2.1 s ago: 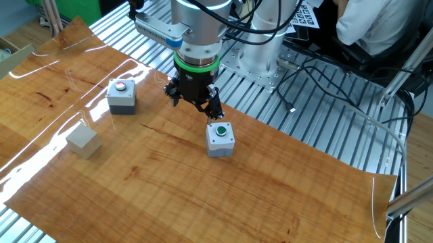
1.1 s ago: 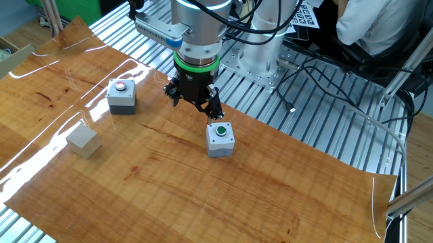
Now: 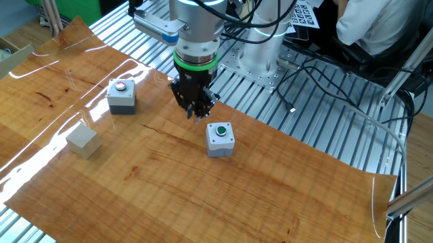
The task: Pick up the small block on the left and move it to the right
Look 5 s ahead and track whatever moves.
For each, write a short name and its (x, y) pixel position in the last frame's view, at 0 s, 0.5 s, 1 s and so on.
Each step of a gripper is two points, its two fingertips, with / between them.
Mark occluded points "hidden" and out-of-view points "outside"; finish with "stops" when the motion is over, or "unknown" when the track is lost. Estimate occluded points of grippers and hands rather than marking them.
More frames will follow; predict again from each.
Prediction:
gripper: (198, 120)/(188, 115) (188, 119)/(188, 118) (178, 120)/(178, 120) (164, 120)/(164, 120) (153, 127)/(153, 127) (143, 129)/(143, 129) (129, 132)/(129, 132) (117, 133)/(117, 133) stops

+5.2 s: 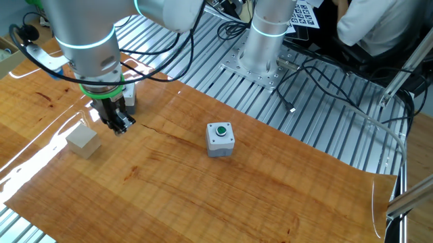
gripper: (120, 133)/(120, 133) (119, 133)/(119, 133) (118, 133)/(117, 133) (106, 136)/(97, 128) (95, 140)/(75, 125) (91, 142)/(65, 122) (90, 143)/(70, 128) (89, 146)/(69, 131) (92, 146)/(73, 131) (93, 146)/(73, 132) (92, 145)/(78, 135)

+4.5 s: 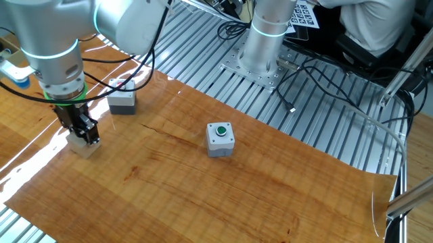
small wooden block: (83, 141) (85, 142) (106, 140) (120, 145) (126, 146) (125, 146) (129, 147) (153, 157) (178, 167) (195, 176) (196, 179)
gripper: (93, 145)/(73, 132) (93, 145)/(79, 134) (113, 143)/(99, 131) (130, 149)/(116, 135) (131, 152)/(117, 138) (132, 149)/(117, 137) (134, 148)/(116, 140) (163, 160)/(145, 151) (188, 171)/(171, 158) (203, 177)/(186, 164) (206, 181)/(189, 169)

